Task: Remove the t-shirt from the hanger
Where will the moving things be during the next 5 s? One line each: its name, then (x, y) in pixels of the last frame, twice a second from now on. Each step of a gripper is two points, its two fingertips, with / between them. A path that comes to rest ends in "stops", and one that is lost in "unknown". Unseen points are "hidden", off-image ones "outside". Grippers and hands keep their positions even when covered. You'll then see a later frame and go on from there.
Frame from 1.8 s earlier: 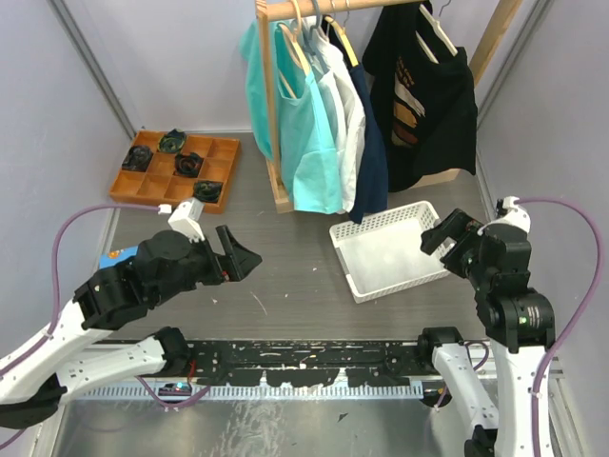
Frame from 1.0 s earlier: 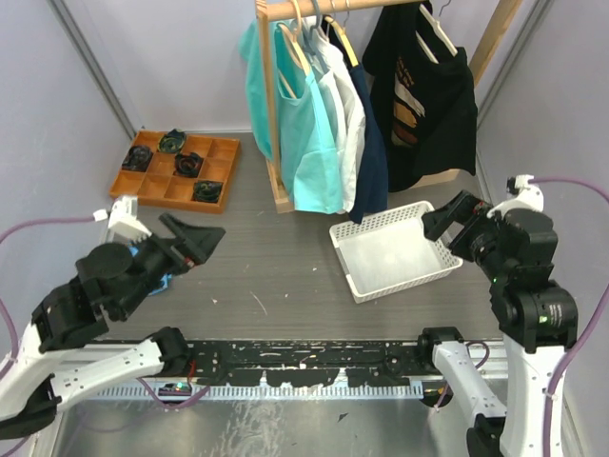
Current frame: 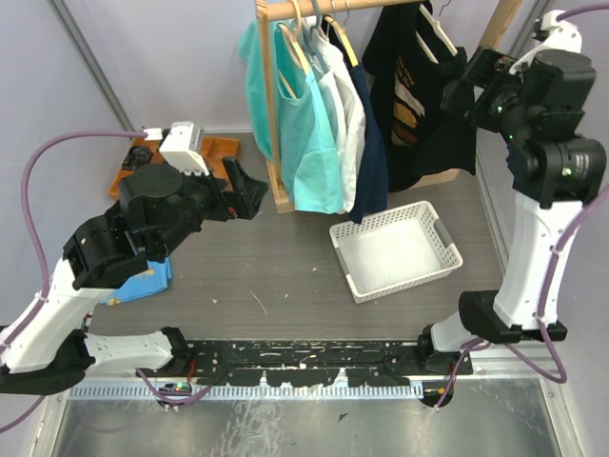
cream hanger with metal hook: (432, 34) (432, 34) (432, 34) (432, 34) (433, 34) (437, 31) (441, 28) (440, 27) (443, 25) (451, 23) (453, 36)
robot's left gripper: (230, 181)/(269, 182) (228, 180)/(267, 183) (221, 187)/(259, 191) (218, 187)/(256, 189) (217, 185)/(255, 187) (218, 183)/(257, 185) (218, 181)/(257, 182) (223, 178)/(262, 180) (233, 176)/(273, 179) (233, 175)/(272, 179) (236, 170)/(275, 173)
robot's right gripper: (448, 86)/(492, 103) (451, 78)/(491, 95) (467, 68)/(498, 82) (460, 61)/(487, 71) (457, 59)/(478, 66) (458, 60)/(473, 65) (456, 62)/(460, 62) (454, 58)/(458, 59) (467, 48)/(471, 49) (473, 45)/(478, 45) (475, 52)/(479, 52)

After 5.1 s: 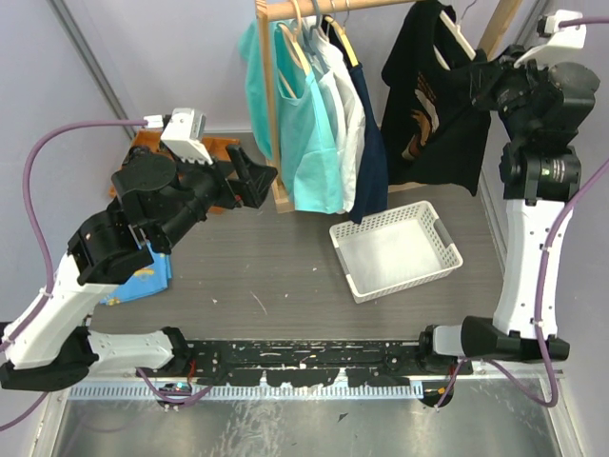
black printed t-shirt: (434, 109) (441, 116) (451, 134) (451, 164) (437, 203) (434, 211) (431, 216) (430, 221) (429, 224) (425, 226) (421, 226)
cream hanger with metal hook: (454, 42) (463, 57) (477, 71) (479, 95) (460, 146) (455, 155) (450, 162) (448, 166) (446, 171) (444, 177) (444, 179)
robot's left gripper: (239, 163)/(278, 167) (261, 147)/(301, 153) (291, 133)/(331, 141) (330, 109)/(369, 119) (374, 115)/(409, 126) (392, 128)/(425, 139) (403, 132)/(434, 143) (413, 141)/(437, 150) (428, 148)/(428, 148) (437, 159)/(437, 159) (438, 173)/(438, 173)
robot's right gripper: (474, 64)/(478, 64) (484, 86)/(488, 87) (505, 110)/(510, 110) (515, 137)/(520, 138) (495, 182)/(500, 183) (489, 188)/(494, 188) (483, 192)/(488, 192) (481, 198)/(486, 198) (480, 204)/(485, 204) (474, 206)/(478, 206) (471, 209)/(475, 210)

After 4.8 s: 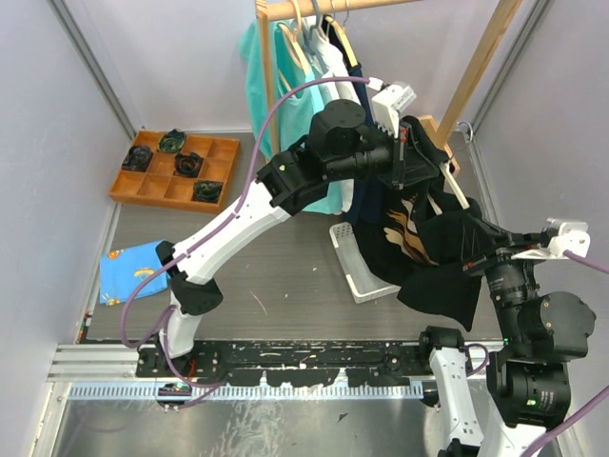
black printed t-shirt: (422, 228) (421, 223) (419, 221) (418, 223) (417, 224) (416, 225) (416, 226) (416, 224) (416, 214) (411, 208) (410, 205)
cream hanger with metal hook: (443, 181) (446, 176) (443, 174) (439, 176) (437, 177) (434, 178) (433, 178) (432, 175) (427, 156) (418, 150) (417, 148)
robot's left gripper: (440, 172)/(440, 172) (421, 174)/(442, 189) (416, 146)/(444, 173) (435, 135)/(460, 172) (441, 140)/(461, 167) (450, 147)/(456, 156) (453, 153)/(455, 157) (454, 152)/(454, 152) (448, 133)/(448, 133) (437, 127)/(437, 127) (434, 123)/(434, 123)
robot's right gripper: (469, 210)/(474, 210) (472, 206)/(477, 207) (469, 206)/(473, 206) (465, 208)/(469, 208) (463, 208)/(468, 208) (461, 209)/(466, 208) (462, 210)/(466, 209) (462, 209)/(470, 209) (459, 214)/(483, 213) (461, 233)/(486, 234) (454, 244)/(477, 246)

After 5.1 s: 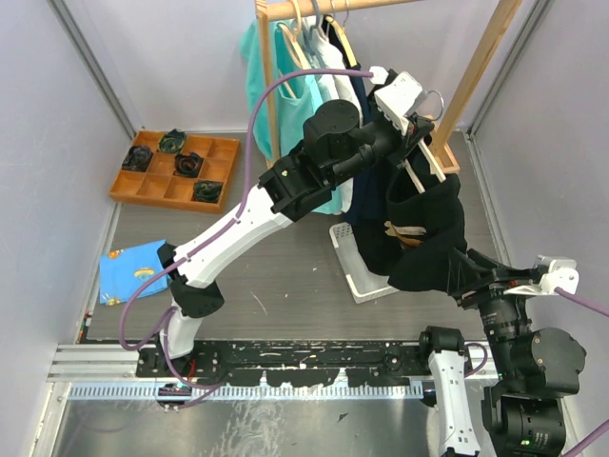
black printed t-shirt: (410, 205) (412, 205) (413, 205) (407, 213) (398, 210) (390, 207) (387, 204) (387, 204) (388, 205) stops
cream hanger with metal hook: (417, 148) (416, 144) (414, 142) (401, 127) (407, 136) (413, 147) (417, 162) (416, 166) (418, 173) (423, 188) (430, 197)
robot's left gripper: (434, 123)/(434, 123) (430, 119)/(430, 119) (427, 115)/(427, 115) (414, 94)/(414, 94) (421, 102)/(421, 102) (426, 117)/(426, 117) (434, 134)/(434, 134) (433, 137)/(433, 137) (435, 144)/(435, 144) (444, 158)/(444, 158) (450, 169)/(450, 169)
robot's right gripper: (455, 244)/(471, 245) (462, 250)/(462, 250) (466, 257)/(466, 257) (467, 276)/(467, 276) (473, 257)/(488, 261) (474, 227)/(500, 226) (464, 195)/(490, 194) (455, 196)/(480, 196) (446, 199)/(469, 200) (443, 202)/(462, 203) (446, 207)/(454, 207)

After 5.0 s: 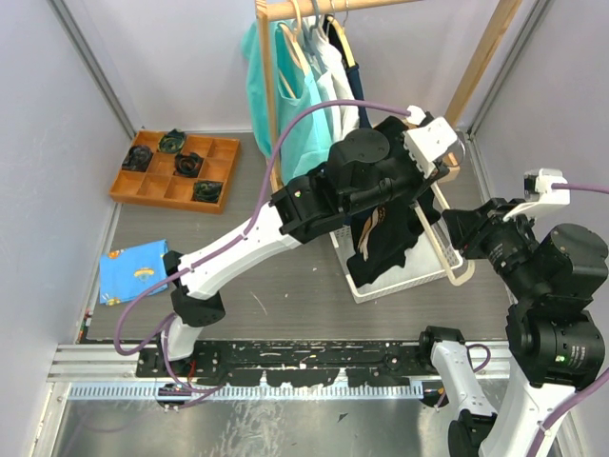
black printed t-shirt: (393, 206) (395, 206) (399, 203) (400, 203) (401, 204) (401, 206) (402, 210) (397, 209) (393, 208) (394, 218) (382, 237)
cream hanger with metal hook: (430, 198) (432, 200) (442, 199) (445, 200) (443, 203) (441, 206) (443, 225) (457, 235) (478, 236) (517, 208) (515, 198)
robot's left gripper: (450, 170)/(450, 170) (445, 160)/(457, 177) (416, 165)/(438, 193) (424, 171)/(442, 198) (440, 181)/(448, 194) (442, 179)/(442, 179) (429, 142)/(429, 142) (409, 124)/(409, 124) (415, 132)/(415, 132) (417, 149)/(417, 149) (407, 210)/(407, 210)
robot's right gripper: (447, 207)/(453, 207) (448, 207)/(450, 207) (459, 208)/(462, 208) (461, 209)/(463, 209) (459, 213)/(461, 213) (460, 215)/(463, 216) (464, 237)/(466, 237) (460, 264)/(463, 263) (495, 262)/(498, 263) (520, 232)/(523, 234) (518, 223)/(521, 224)

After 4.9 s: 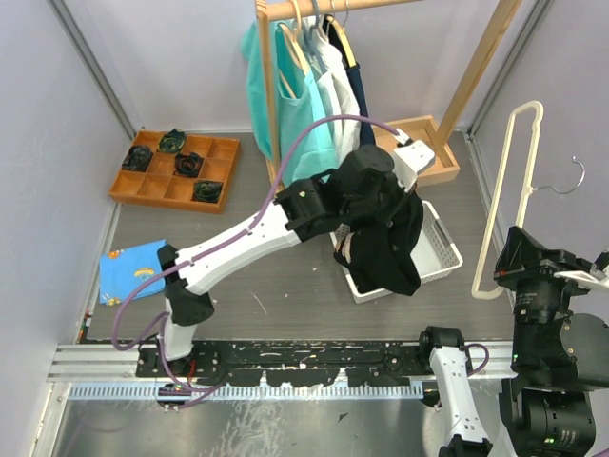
navy t-shirt: (356, 129) (356, 129) (356, 129) (356, 129) (356, 129) (356, 128) (355, 127) (348, 123) (345, 120) stops
robot's left gripper: (409, 202)/(409, 202) (398, 229)/(398, 229) (396, 191)/(396, 191) (388, 180)/(389, 180) (398, 224)/(399, 225) (383, 218)/(409, 242) (377, 200)/(407, 217) (357, 194)/(388, 207) (355, 197)/(385, 208) (361, 195)/(384, 204) (375, 199)/(376, 199)

